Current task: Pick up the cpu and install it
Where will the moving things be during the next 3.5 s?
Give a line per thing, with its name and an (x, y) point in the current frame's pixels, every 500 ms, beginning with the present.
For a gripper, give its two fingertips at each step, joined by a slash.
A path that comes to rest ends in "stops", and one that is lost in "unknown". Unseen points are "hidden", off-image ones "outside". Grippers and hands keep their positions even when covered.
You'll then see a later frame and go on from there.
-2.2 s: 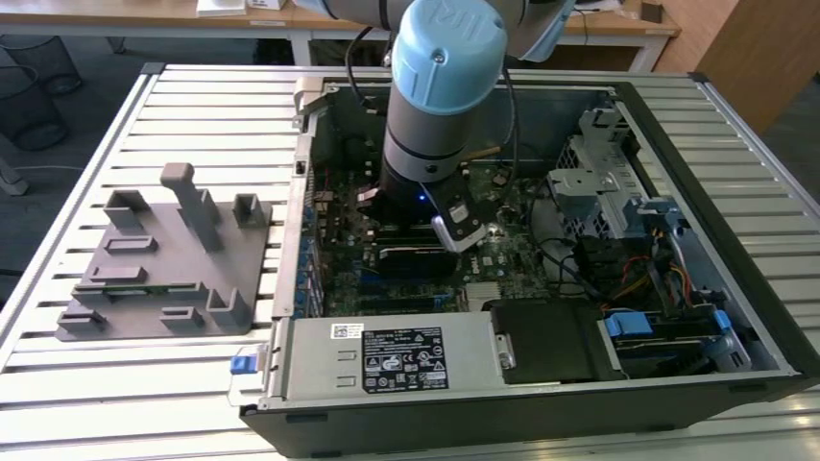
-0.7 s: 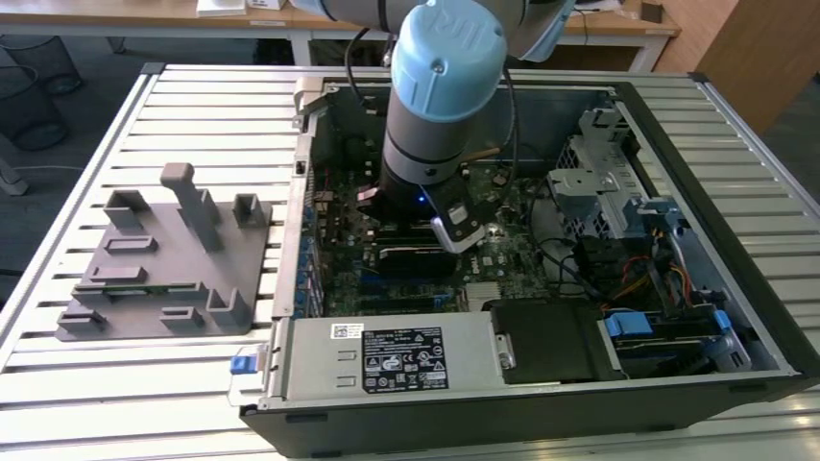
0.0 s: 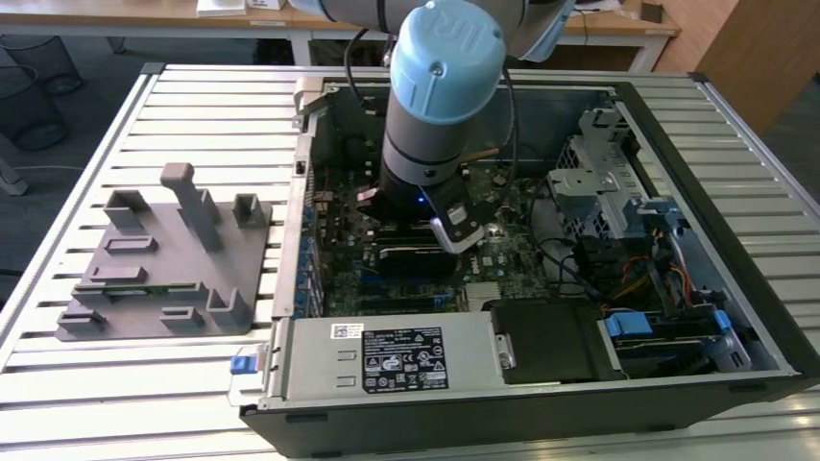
gripper: (401, 232)/(401, 232) (401, 231)/(400, 231) (400, 231)/(400, 231) (399, 230)/(399, 230) (399, 229)/(398, 229) (399, 229)/(398, 229) (399, 220)/(398, 220) (399, 216)/(398, 216)

